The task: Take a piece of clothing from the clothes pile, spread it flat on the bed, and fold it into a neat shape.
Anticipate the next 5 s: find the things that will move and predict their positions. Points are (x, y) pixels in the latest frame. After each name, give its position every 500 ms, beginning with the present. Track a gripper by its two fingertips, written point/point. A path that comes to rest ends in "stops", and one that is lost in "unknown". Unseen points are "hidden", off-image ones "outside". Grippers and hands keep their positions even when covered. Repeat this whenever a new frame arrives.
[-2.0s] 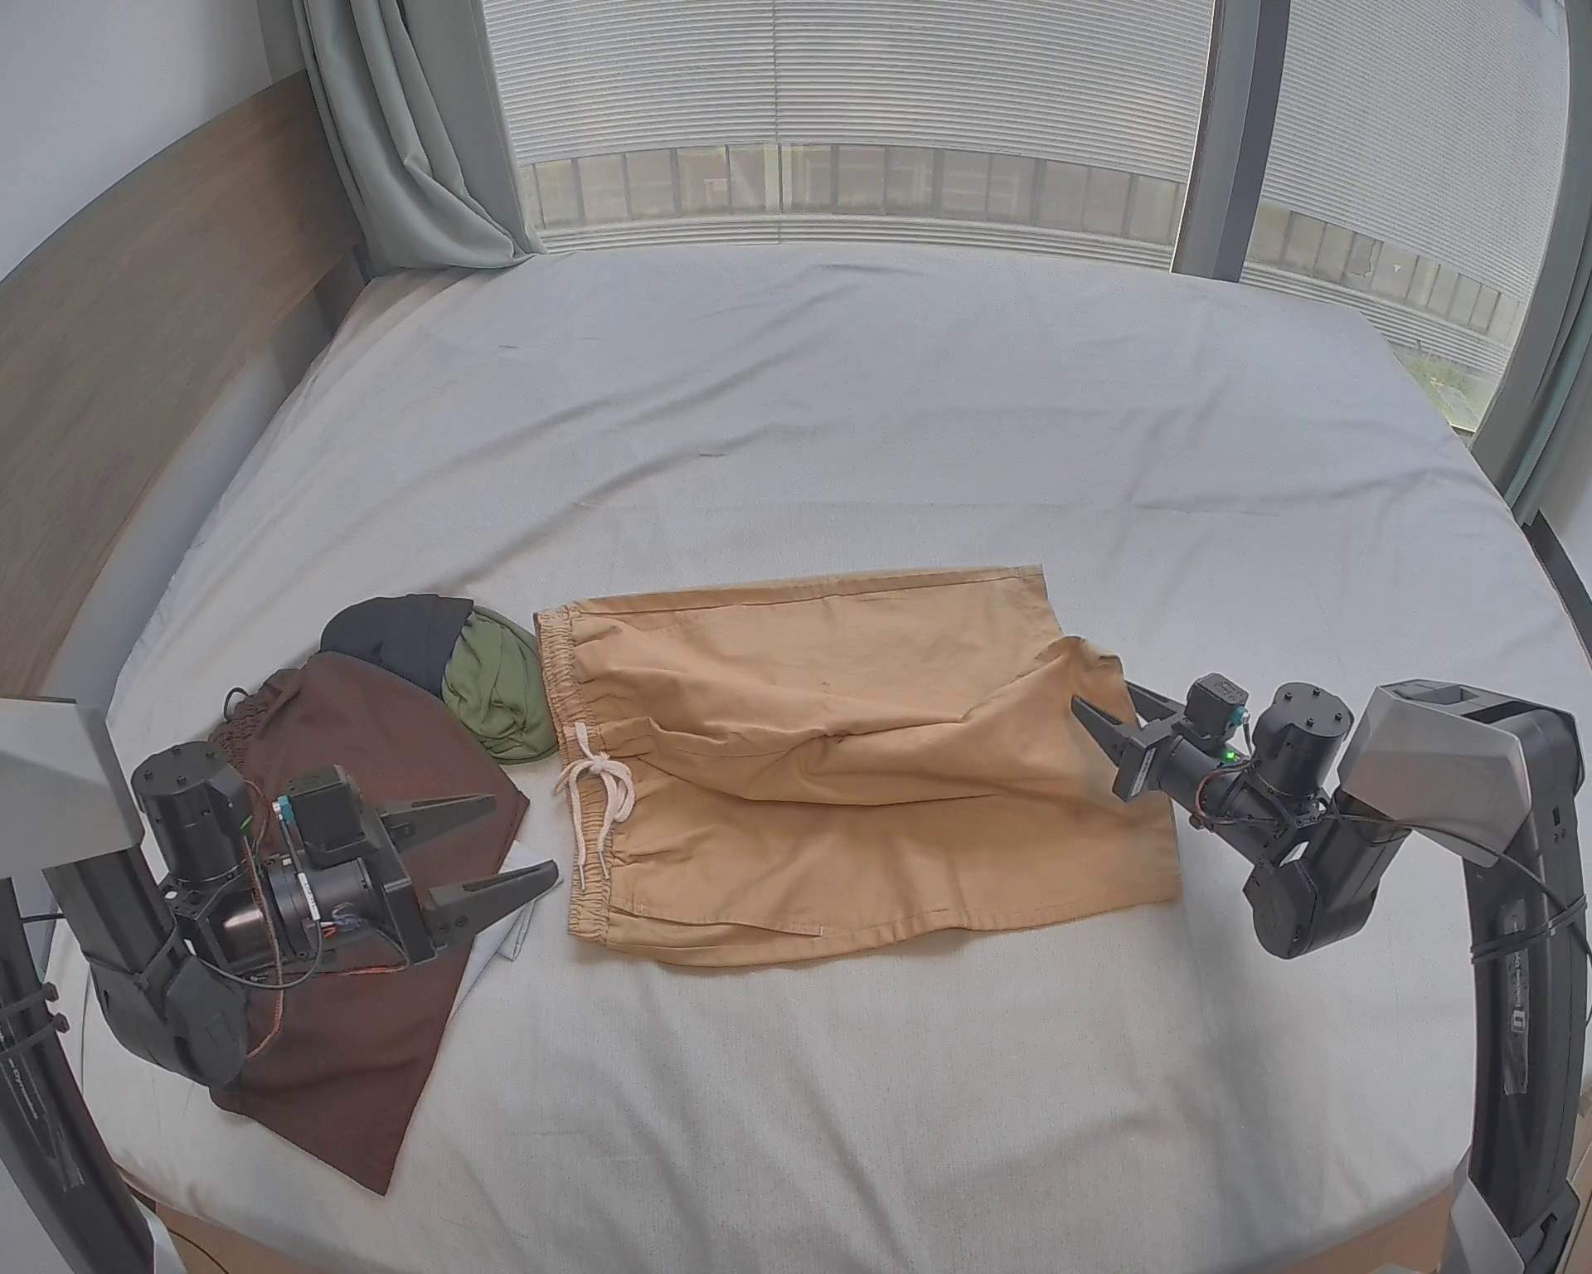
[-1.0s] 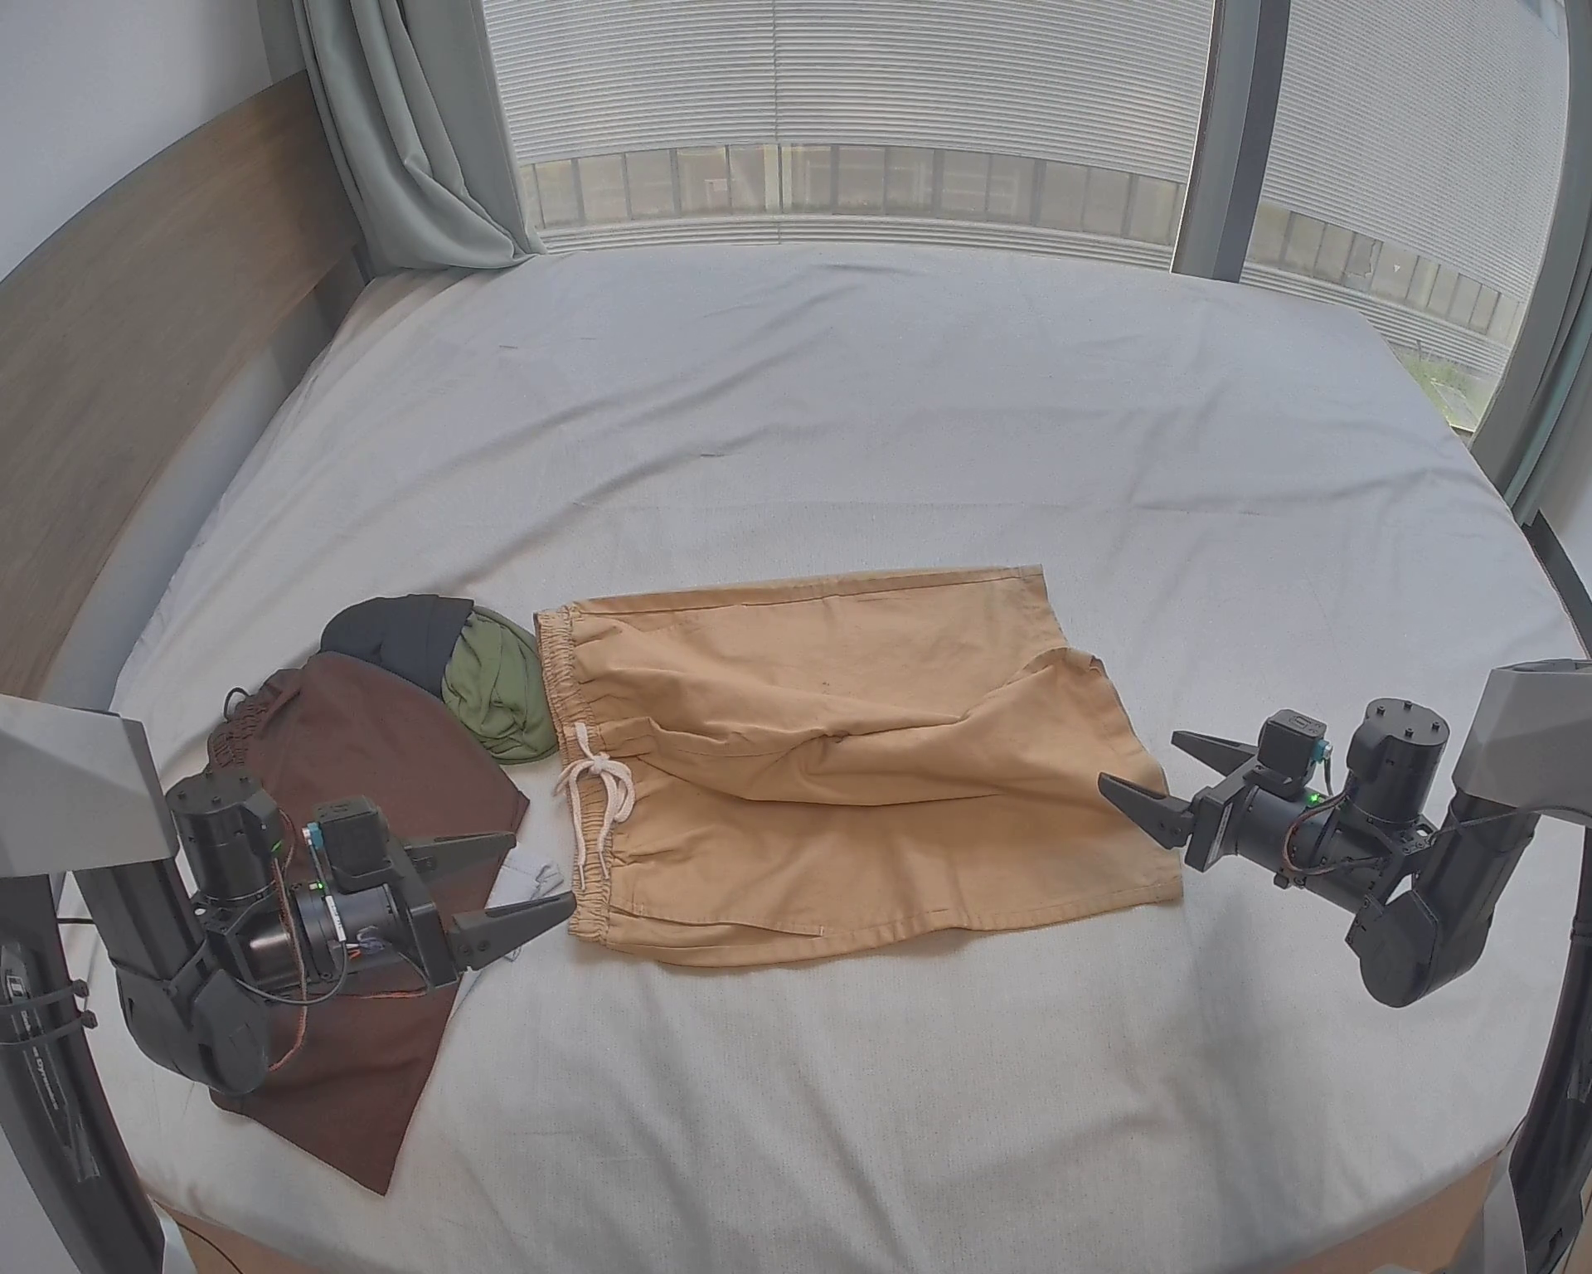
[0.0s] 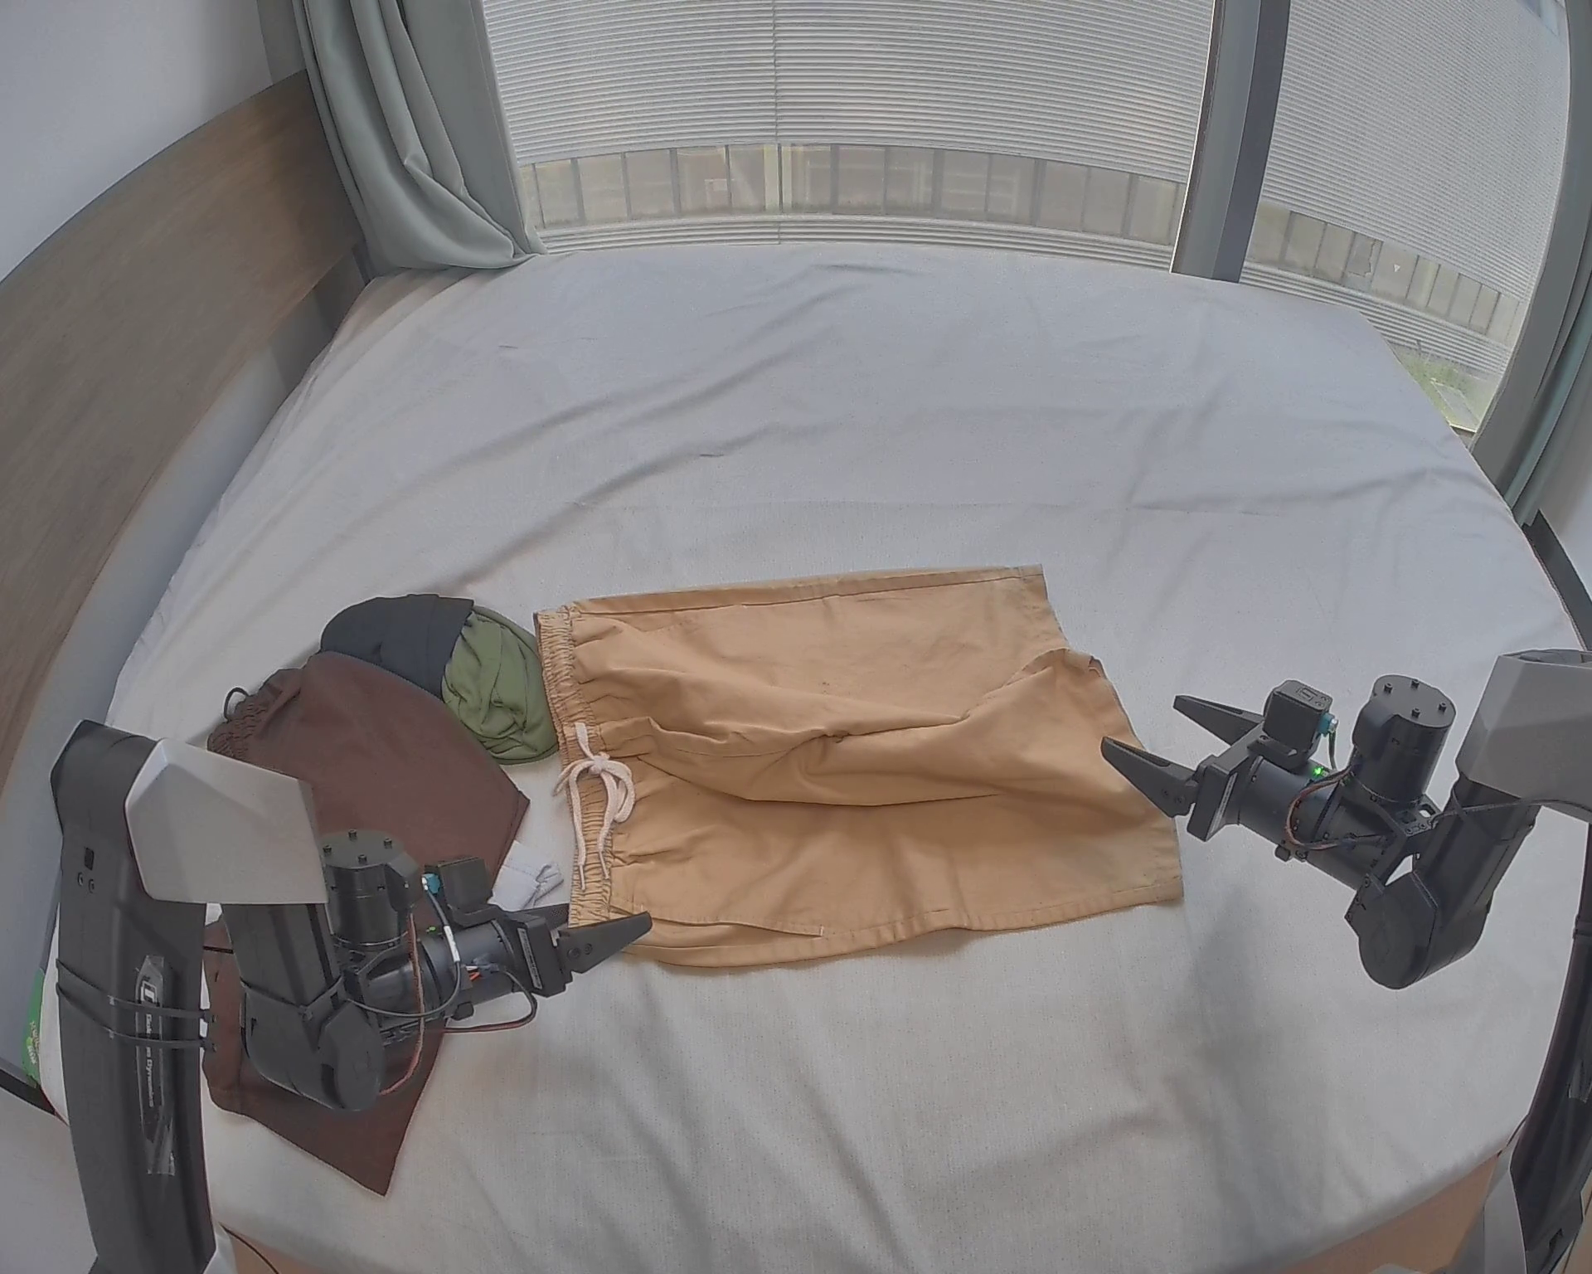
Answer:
tan drawstring shorts: (843, 766) (843, 766) (843, 766) (843, 766) (843, 766) (843, 776) (843, 801) (845, 823) stops
robot's left gripper: (579, 913)/(649, 923) (604, 912)/(628, 914) (614, 913)/(620, 913) (614, 912)/(619, 913) (613, 911)/(619, 912) (603, 927)/(608, 928) (575, 956)/(580, 957) (566, 1001)/(571, 1003) (566, 1002)/(571, 1005) (542, 990)/(603, 1018) (543, 1001)/(602, 1026)
robot's right gripper: (1107, 739)/(1178, 699) (1114, 758)/(1184, 720) (1141, 840)/(1206, 817) (1125, 884)/(1187, 866) (1133, 873)/(1144, 871) (1132, 891)/(1136, 891) (1130, 947)/(1134, 945) (1144, 991)/(1148, 989) (1149, 1003)/(1153, 1001) (1131, 1013)/(1196, 975) (1130, 1006)/(1195, 968)

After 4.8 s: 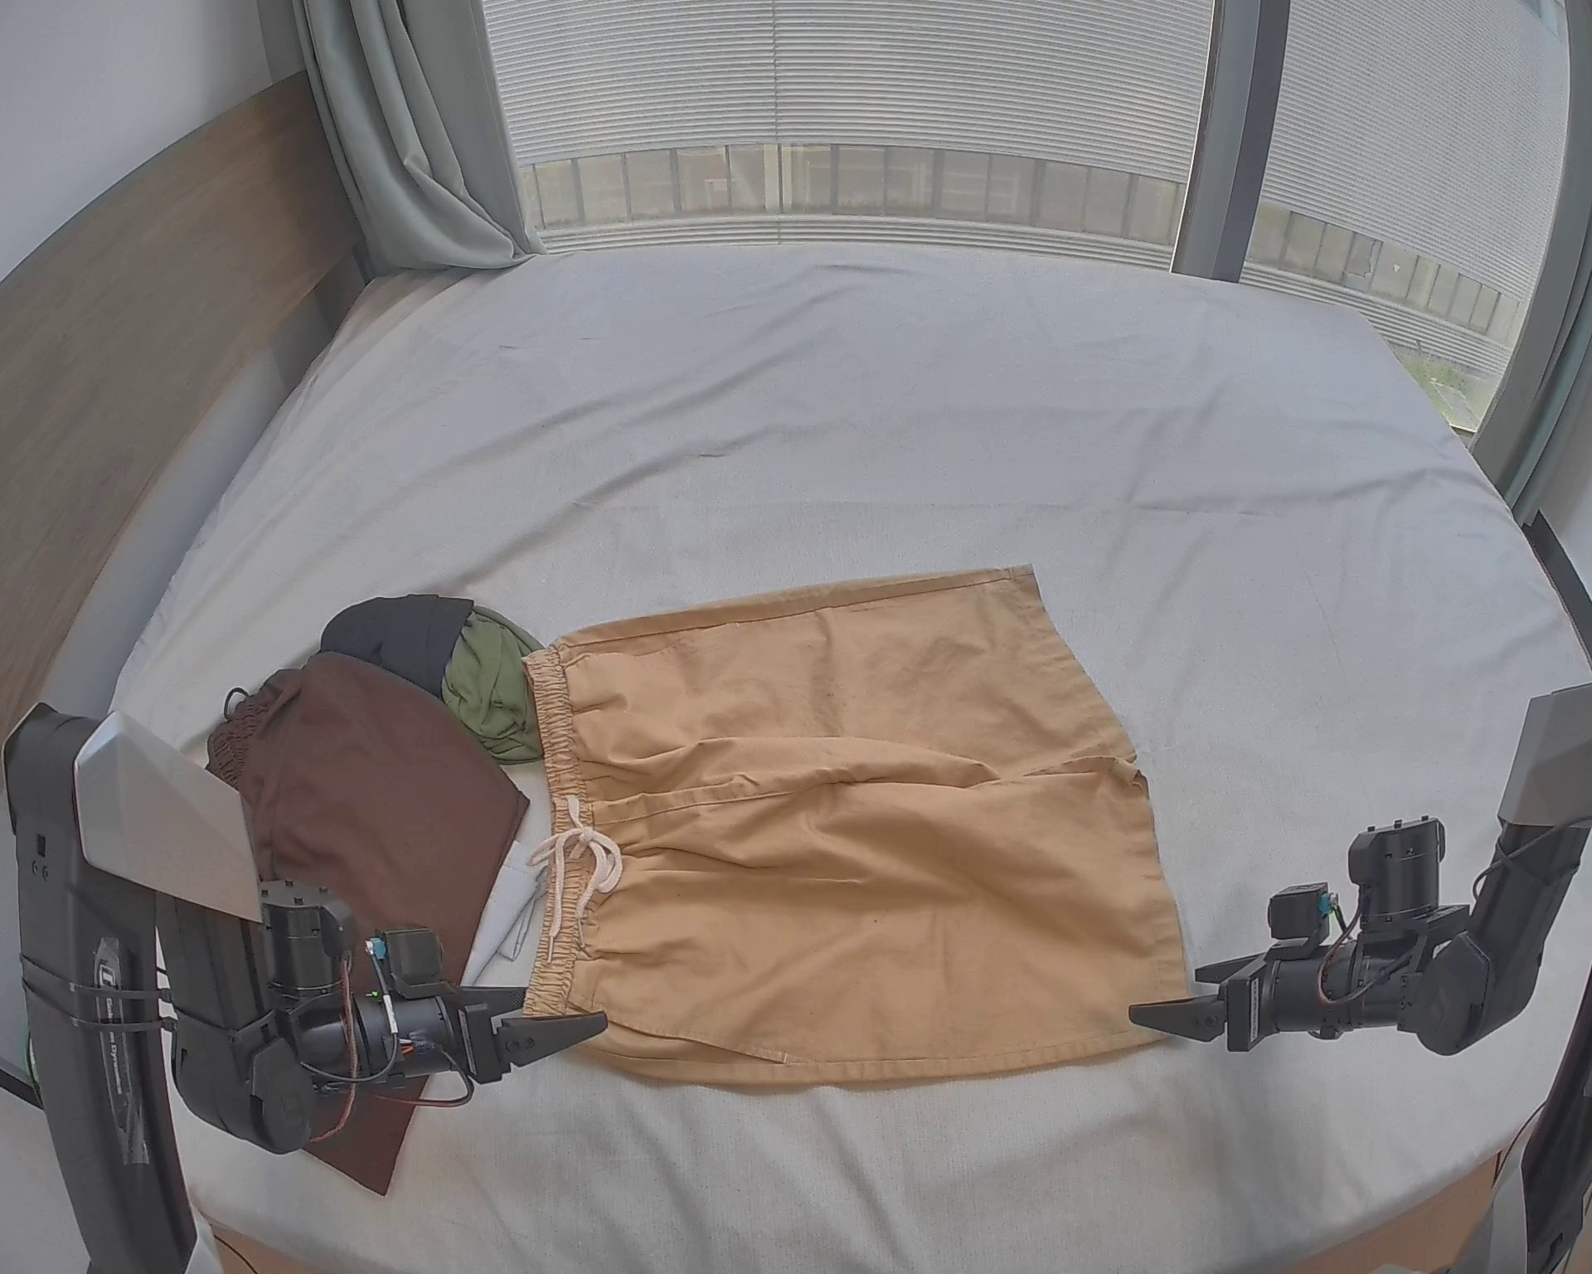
robot's left gripper: (543, 997)/(603, 1024) (567, 1013)/(575, 1016) (570, 1014)/(575, 1016) (569, 1015)/(574, 1017) (563, 1038)/(568, 1040) (555, 1050)/(559, 1052) (554, 1057)/(559, 1059) (554, 1075)/(558, 1078) (553, 1048)/(557, 1051) (556, 1005)/(560, 1008) (553, 968)/(557, 970)
robot's right gripper: (1133, 1008)/(1198, 970) (1127, 1007)/(1191, 969) (1126, 1022)/(1189, 986) (1157, 1023)/(1161, 1021) (1156, 1047)/(1160, 1045) (1167, 1047)/(1171, 1045) (1172, 1045)/(1176, 1042) (1175, 1052)/(1179, 1049) (1179, 1033)/(1183, 1031) (1187, 985)/(1190, 982) (1200, 985)/(1203, 982)

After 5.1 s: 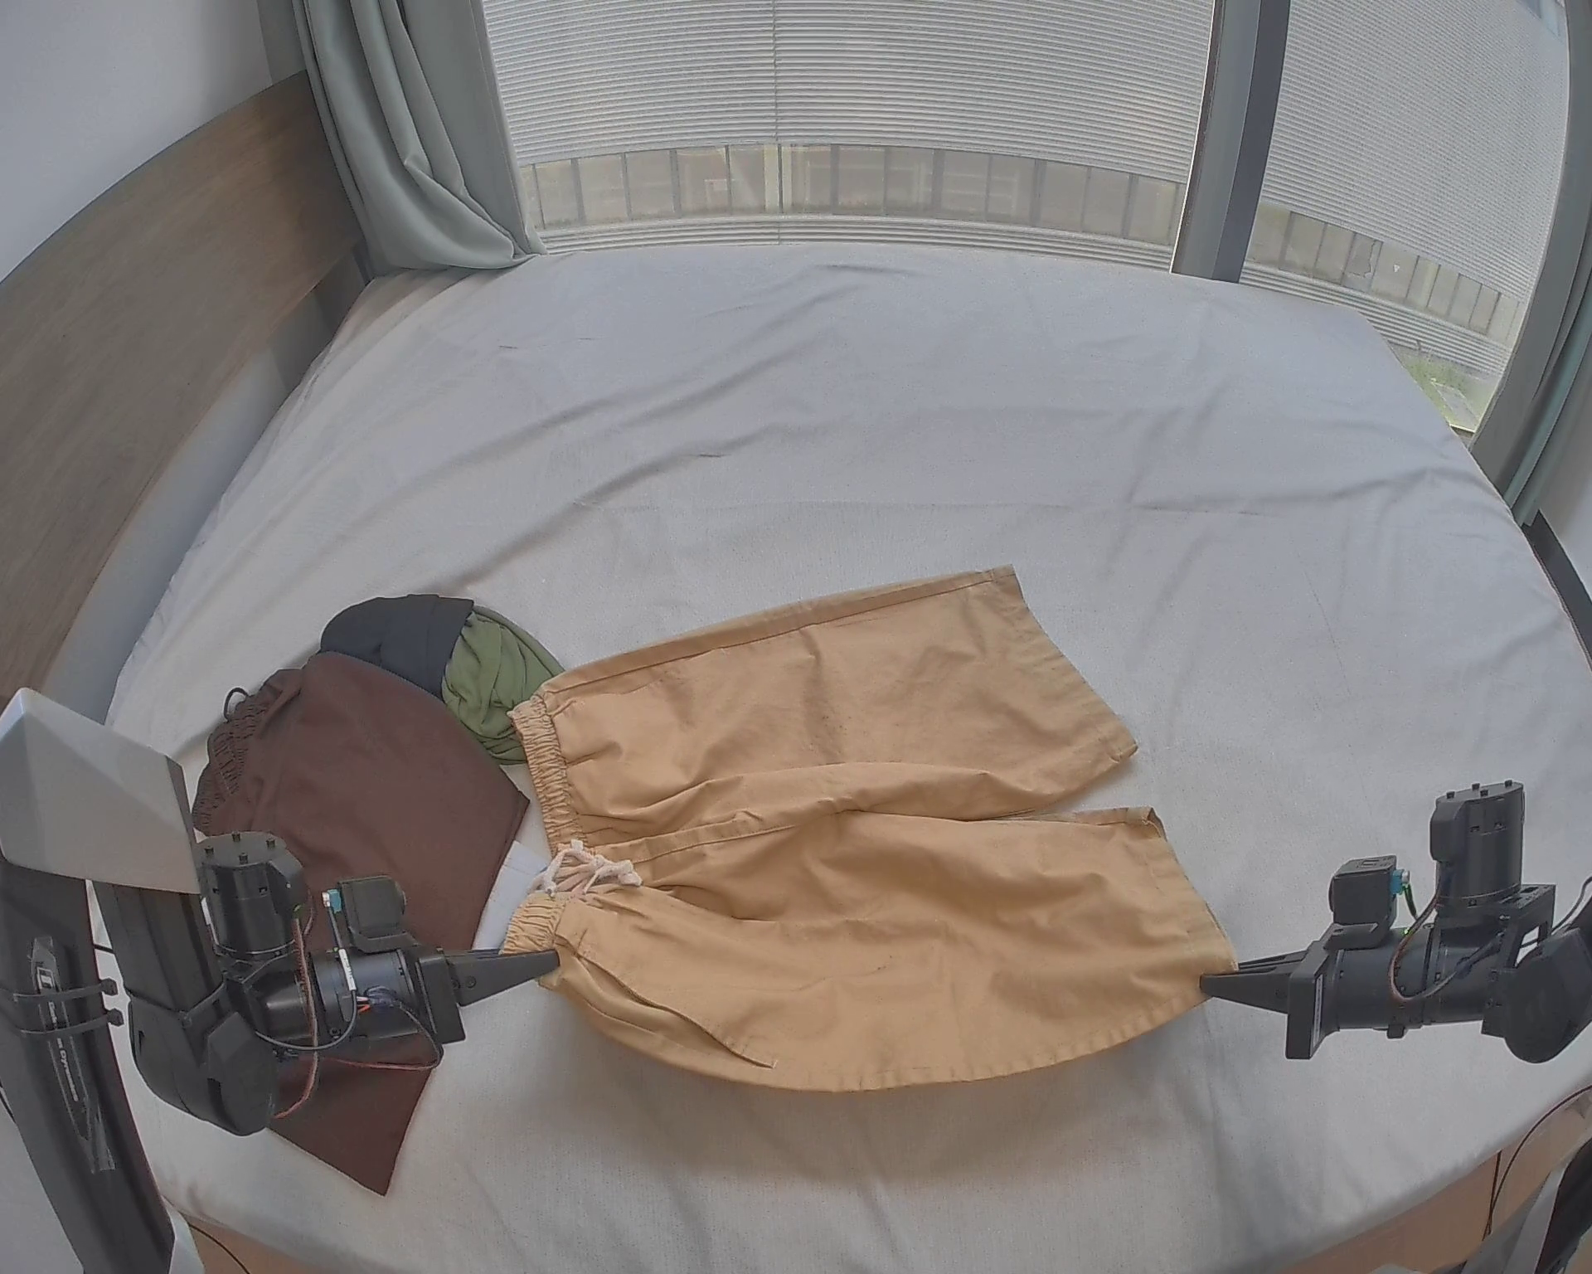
tan drawstring shorts: (853, 841) (856, 834) (852, 819) (845, 786) (840, 751) (846, 740) (848, 735) (844, 724) (839, 720) stops
robot's left gripper: (551, 960)/(555, 961) (546, 939)/(550, 940) (542, 928)/(546, 930) (532, 896)/(536, 898) (517, 845)/(521, 845) (515, 819)/(519, 818) (515, 797)/(519, 796) (520, 754)/(524, 752) (518, 724)/(522, 721) (522, 717)/(525, 713) (527, 714)/(533, 708)
robot's right gripper: (1203, 978)/(1207, 975) (1210, 970)/(1214, 967) (1221, 933)/(1224, 930) (1226, 824)/(1229, 822) (1216, 718)/(1219, 717) (1185, 641)/(1188, 641) (1162, 586)/(1165, 586) (1142, 542)/(1146, 543) (1113, 537)/(1117, 538) (1079, 516)/(1083, 517) (1053, 521)/(1057, 522)

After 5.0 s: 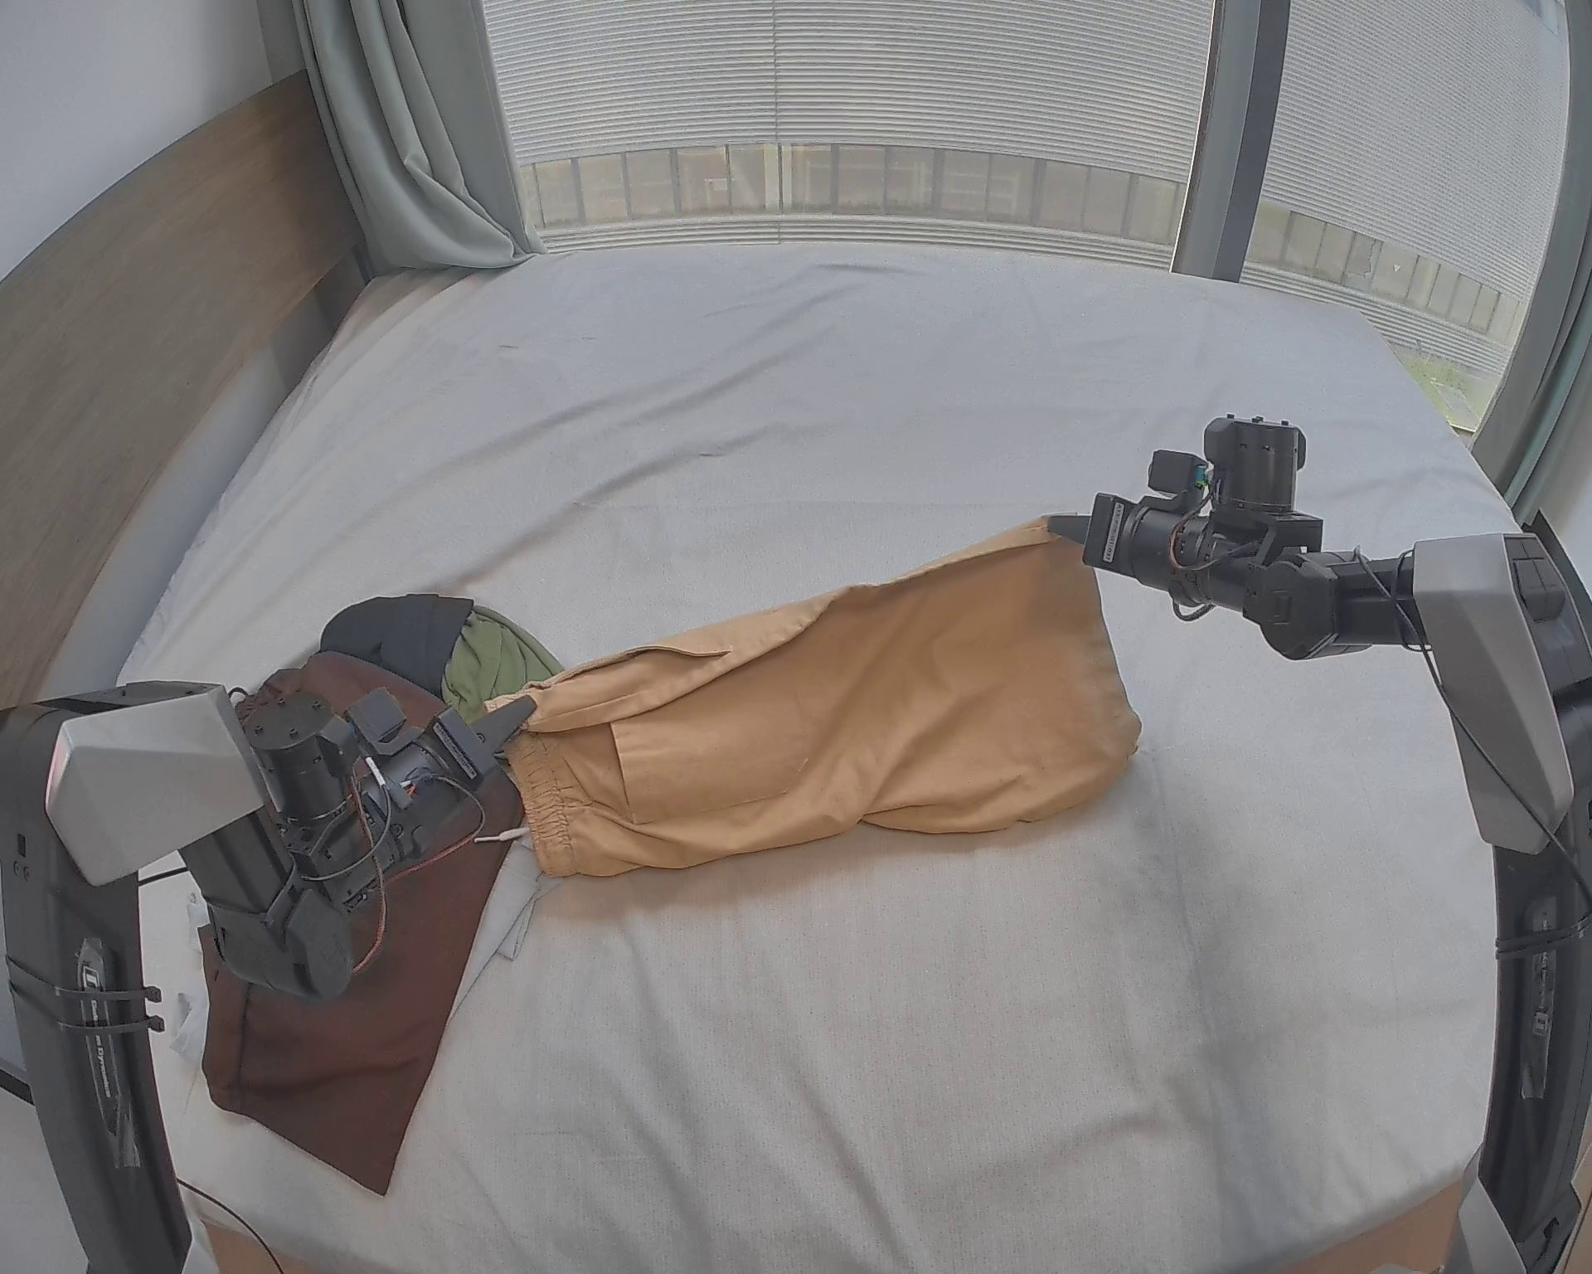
robot's left gripper: (527, 714)/(533, 708) (499, 713)/(547, 664) (491, 697)/(538, 646) (504, 716)/(544, 678) (490, 734)/(552, 756) (493, 762)/(561, 804) (496, 766)/(564, 807) (498, 768)/(566, 809) stops
robot's right gripper: (1053, 521)/(1057, 522) (1015, 501)/(1086, 524) (1020, 545)/(1091, 572) (1057, 645)/(1121, 672) (1069, 698)/(1123, 726) (1033, 753)/(1092, 780) (999, 786)/(1061, 814) (965, 793)/(1025, 824) (938, 768)/(991, 804) (964, 798)/(967, 800) (978, 815)/(981, 818)

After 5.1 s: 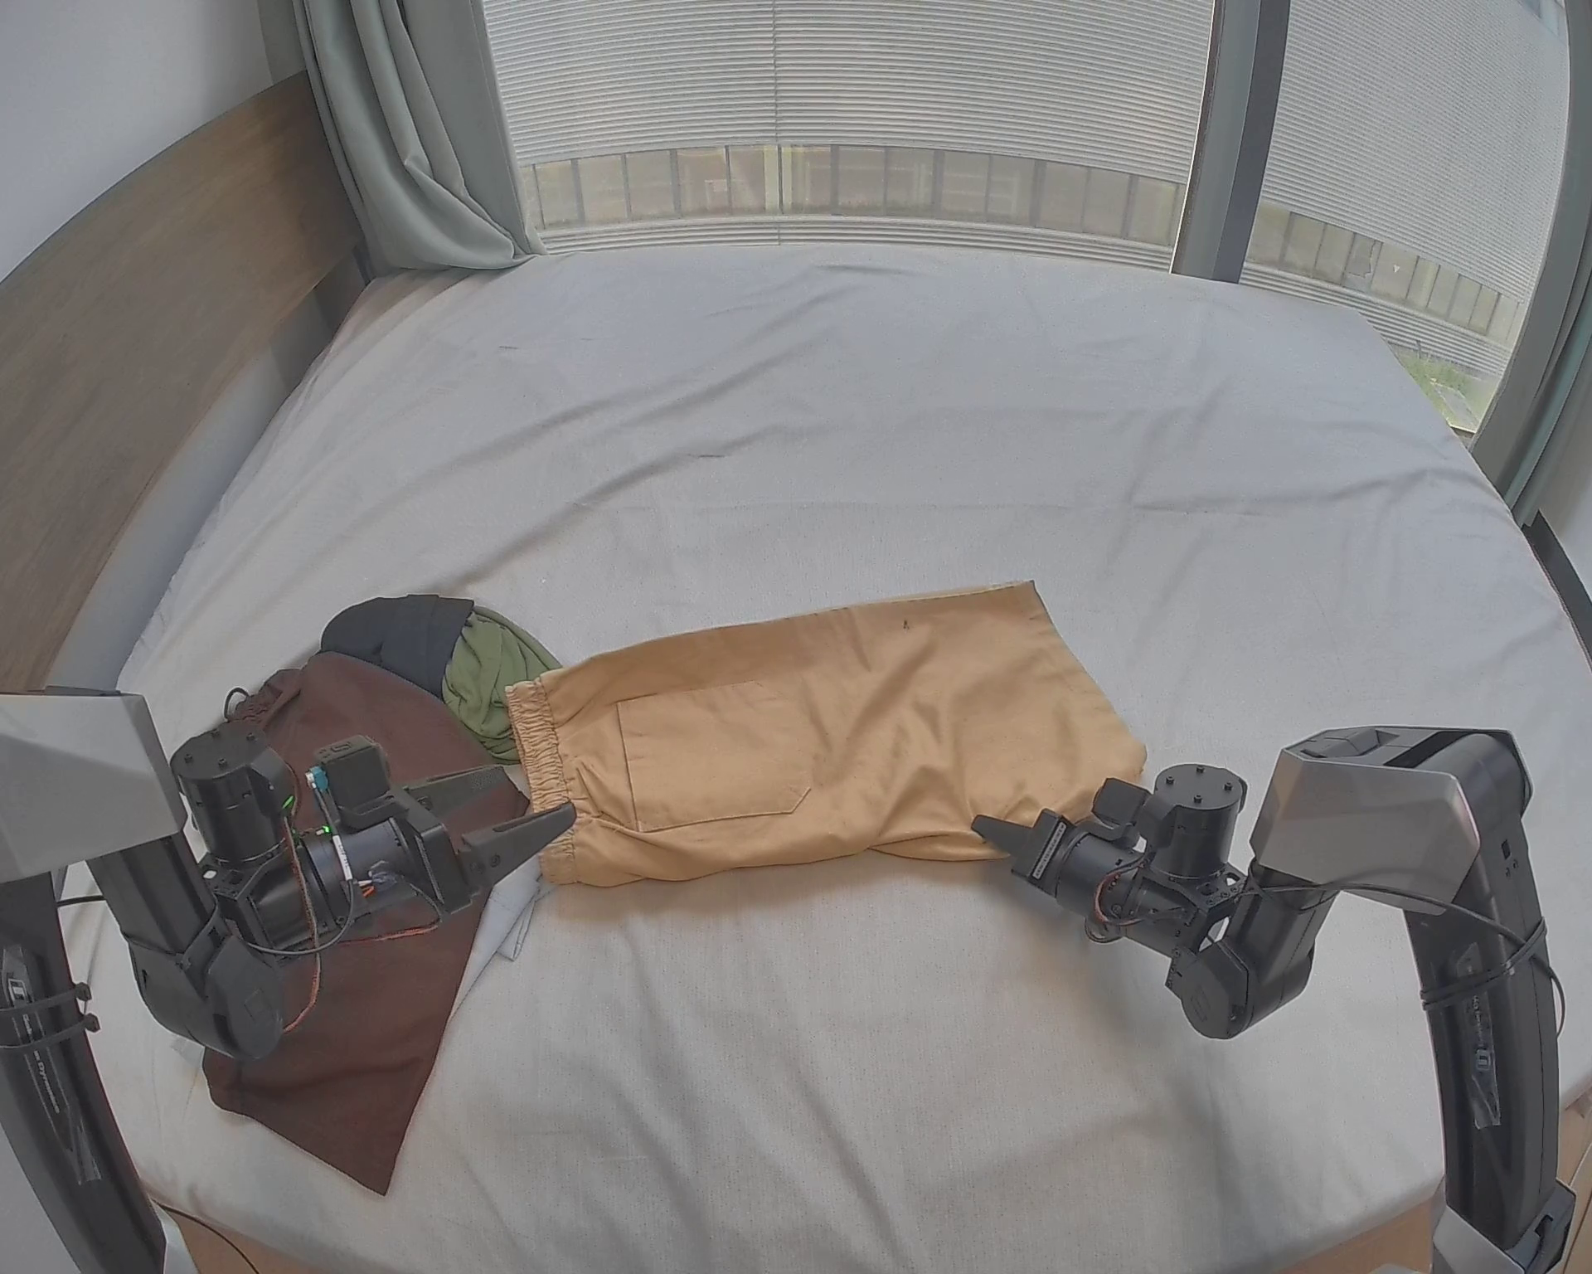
tan drawstring shorts: (831, 744) (846, 769) (878, 816) (895, 844) (911, 873) (928, 901) stops
robot's left gripper: (504, 775)/(571, 814) (504, 773)/(571, 812) (514, 763)/(577, 807) (524, 758)/(578, 796) (526, 762)/(580, 799) (527, 763)/(582, 800) (535, 775)/(589, 812) (556, 816)/(612, 831) (567, 851)/(624, 864) (583, 902)/(641, 917) (596, 948)/(658, 965)
robot's right gripper: (978, 819)/(982, 821) (995, 851)/(999, 853) (1026, 917)/(1030, 918) (1068, 992)/(1073, 992) (1081, 1018)/(1087, 1019) (1044, 1083)/(1117, 1067) (1029, 1081)/(1096, 1046) (1032, 982)/(1099, 955) (1027, 971)/(1096, 942) (1025, 972)/(1095, 943) (1020, 984)/(1091, 955)

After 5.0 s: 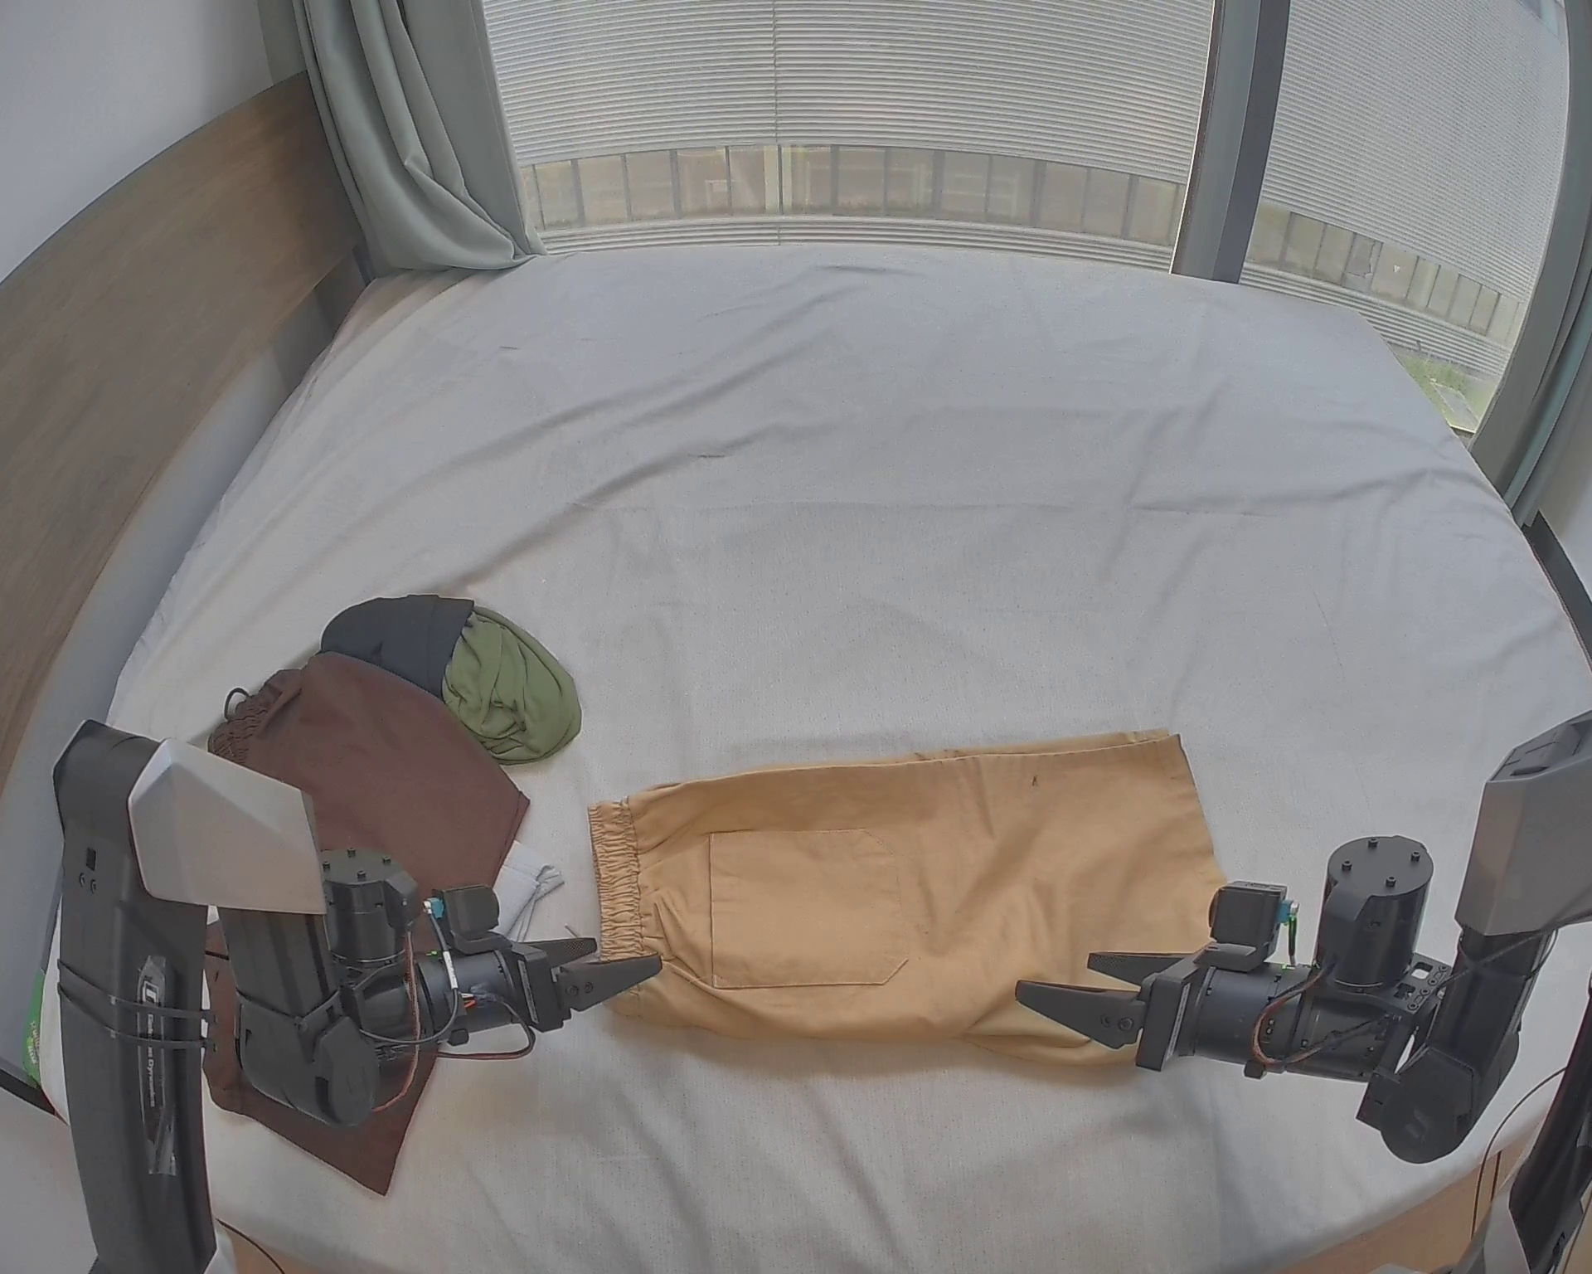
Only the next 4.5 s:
tan drawstring shorts: (928, 901) (928, 901) (928, 901) (928, 901) (928, 901) (928, 901) (925, 898) (896, 901) (829, 911) (822, 913)
robot's left gripper: (596, 948)/(658, 965) (605, 979)/(667, 995) (619, 1010)/(681, 1023) (635, 986)/(694, 963) (646, 958)/(703, 926) (654, 952)/(693, 931) (663, 937)/(673, 933) (626, 919)/(635, 915) (534, 892)/(543, 889) (538, 890)/(547, 888)

